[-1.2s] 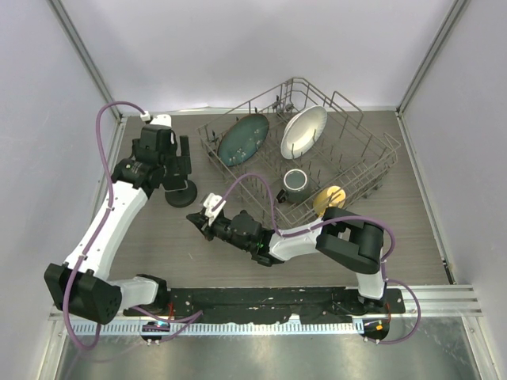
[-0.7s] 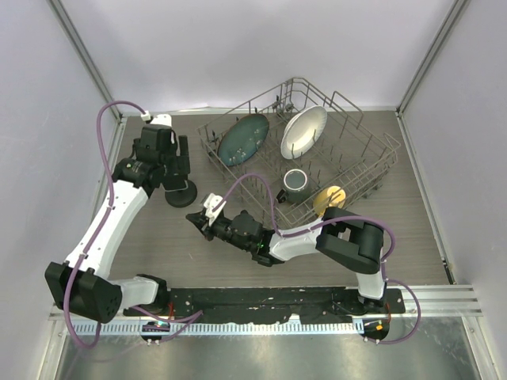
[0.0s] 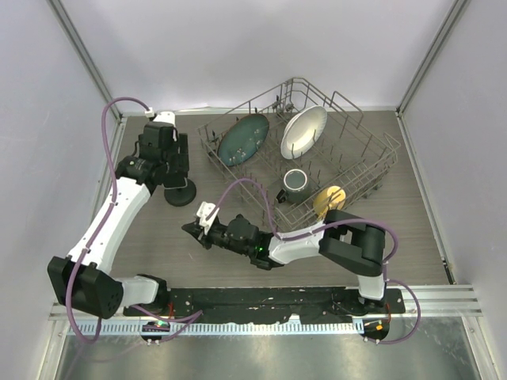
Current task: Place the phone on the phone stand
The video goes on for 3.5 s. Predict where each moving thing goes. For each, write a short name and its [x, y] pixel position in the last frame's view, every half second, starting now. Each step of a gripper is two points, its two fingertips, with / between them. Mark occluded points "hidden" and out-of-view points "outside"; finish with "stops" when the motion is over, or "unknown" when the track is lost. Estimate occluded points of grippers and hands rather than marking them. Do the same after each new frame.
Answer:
black phone stand with round base: [178, 186] [169, 177] [169, 156] [170, 135] [174, 124] stops
black phone: [174, 174] [165, 162] [164, 139] [166, 118] [170, 108] [170, 111] [170, 111] hidden
robot's left gripper: [156, 161]/[181, 160] [149, 144]/[173, 144] [142, 120]/[165, 119] [151, 97]/[173, 98] [155, 88]/[176, 90] [152, 89]/[179, 90] [134, 82]/[162, 75] [208, 107]/[231, 104]
robot's right gripper: [183, 226]/[183, 226] [190, 202]/[190, 202] [219, 185]/[219, 185] [231, 179]/[231, 179] [234, 177]/[234, 177] [233, 178]/[233, 178] [246, 175]/[246, 175] [329, 152]/[338, 151]

